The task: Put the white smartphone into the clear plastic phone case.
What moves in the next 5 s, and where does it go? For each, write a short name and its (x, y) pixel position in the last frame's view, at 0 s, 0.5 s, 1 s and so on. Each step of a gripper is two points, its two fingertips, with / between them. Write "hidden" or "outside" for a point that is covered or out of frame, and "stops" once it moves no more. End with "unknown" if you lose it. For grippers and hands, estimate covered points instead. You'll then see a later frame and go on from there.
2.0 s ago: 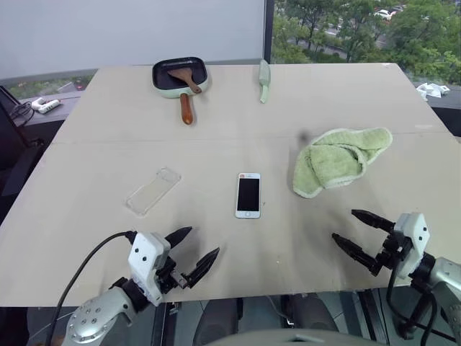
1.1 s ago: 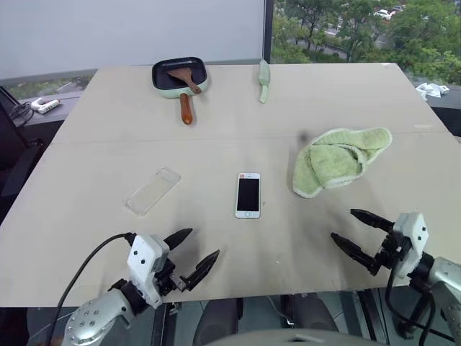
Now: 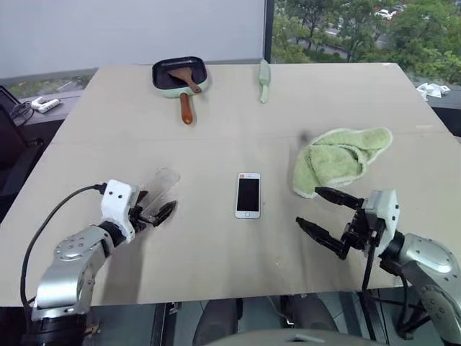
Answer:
light green towel: (339, 159) (339, 159) (339, 159) (356, 137) (379, 110) (385, 112) (388, 112) (395, 115) stops
left gripper: (148, 192)/(176, 201) (165, 178)/(190, 191) (197, 194)/(210, 224) (200, 185)/(214, 216) (205, 173)/(220, 207) (205, 157)/(225, 190) (205, 159)/(225, 191) (176, 167)/(200, 190) (164, 174)/(189, 193) (150, 185)/(176, 200) (143, 195)/(166, 206)
right gripper: (315, 189)/(296, 218) (324, 182)/(302, 209) (332, 166)/(306, 173) (351, 136)/(338, 143) (378, 99)/(375, 103) (412, 85)/(391, 89) (428, 45)/(398, 43) (324, 135)/(311, 156) (312, 156)/(305, 189) (314, 160)/(313, 198) (307, 164)/(308, 208)

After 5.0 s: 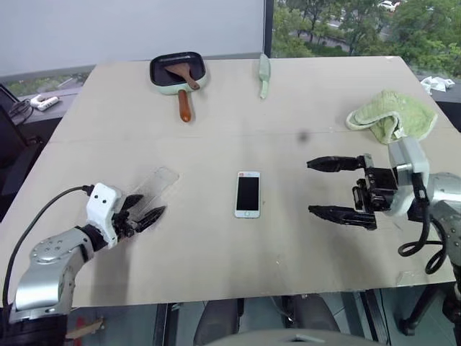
clear plastic phone case: (153, 191) (153, 189) (153, 188) (175, 170) (262, 183) (287, 218) (286, 236) stops
left gripper: (143, 195)/(166, 206) (151, 198)/(160, 203) (155, 199)/(159, 201) (181, 179)/(183, 182) (256, 195)/(257, 198) (277, 231)/(279, 234) (266, 239)/(269, 247) (242, 212)/(249, 235) (218, 192)/(230, 222) (199, 190)/(216, 216) (203, 188)/(221, 213)
right gripper: (307, 164)/(308, 208) (304, 166)/(305, 210) (303, 166)/(302, 210) (314, 179)/(311, 219) (342, 190)/(334, 227) (359, 199)/(349, 235) (354, 196)/(346, 234) (347, 192)/(340, 229) (334, 181)/(325, 217) (303, 155)/(290, 184) (283, 148)/(272, 177)

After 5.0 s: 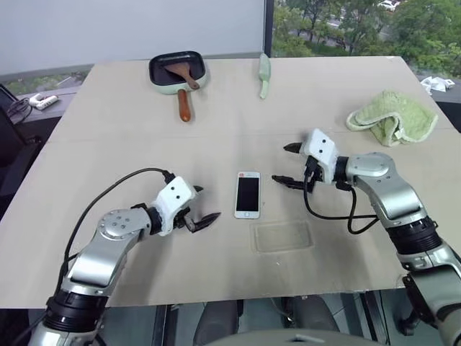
white smartphone: (249, 195) (254, 193) (295, 190) (296, 187) (297, 187) (297, 187) (296, 183) (295, 177) (296, 192) (299, 209) (303, 226)
left gripper: (203, 188)/(221, 213) (223, 175)/(237, 200) (276, 173)/(287, 198) (260, 163)/(271, 190) (238, 168)/(248, 198) (223, 178)/(230, 213) (221, 174)/(229, 208) (218, 170)/(228, 203) (233, 182)/(241, 206) (251, 198)/(255, 211) (269, 214)/(269, 216)
right gripper: (283, 148)/(272, 177) (305, 172)/(297, 205) (317, 168)/(305, 198) (321, 173)/(307, 201) (317, 177)/(301, 201) (310, 182)/(293, 204) (307, 178)/(295, 198) (305, 172)/(295, 193) (304, 183)/(299, 208) (306, 197)/(305, 225) (308, 210)/(312, 241)

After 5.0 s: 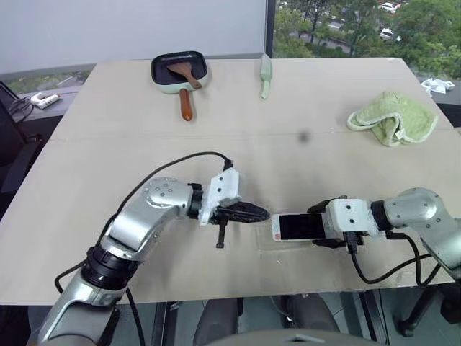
white smartphone: (303, 226) (303, 230) (303, 234) (302, 235) (302, 235) (302, 235) (300, 234) (296, 233) (291, 232) (282, 231) (268, 230)
clear plastic phone case: (283, 235) (284, 236) (285, 237) (285, 237) (285, 238) (284, 238) (285, 237) (287, 235) (289, 234) (282, 232) (268, 231)
left gripper: (269, 214)/(269, 216) (274, 227)/(274, 229) (275, 229)/(275, 231) (275, 226)/(275, 229) (271, 219)/(272, 222) (267, 213)/(268, 215) (251, 221)/(252, 224) (255, 229)/(256, 232) (259, 237)/(260, 240) (257, 239)/(258, 241) (240, 231)/(240, 234)
right gripper: (308, 210)/(312, 241) (307, 214)/(314, 245) (306, 217)/(314, 248) (311, 220)/(317, 248) (322, 225)/(326, 242) (333, 229)/(334, 237) (336, 230)/(336, 234) (330, 230)/(329, 234) (323, 229)/(322, 233) (313, 230)/(313, 234) (309, 225)/(309, 228)

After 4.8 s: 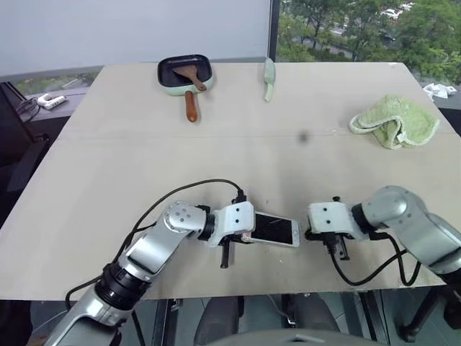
left gripper: (252, 236)/(253, 239) (222, 223)/(222, 226) (234, 221)/(235, 224) (245, 220)/(246, 222) (246, 221)/(247, 224) (248, 222)/(249, 225) (250, 223)/(251, 225) (251, 223)/(252, 225) (251, 223)/(252, 226) (249, 222)/(250, 224) (245, 220)/(246, 222)
right gripper: (305, 233)/(305, 236) (314, 213)/(314, 216) (298, 217)/(298, 220) (286, 220)/(286, 223) (289, 222)/(289, 225) (292, 232)/(292, 235) (293, 230)/(293, 233) (291, 228)/(291, 231) (288, 234)/(288, 237) (290, 231)/(290, 234) (294, 224)/(294, 227)

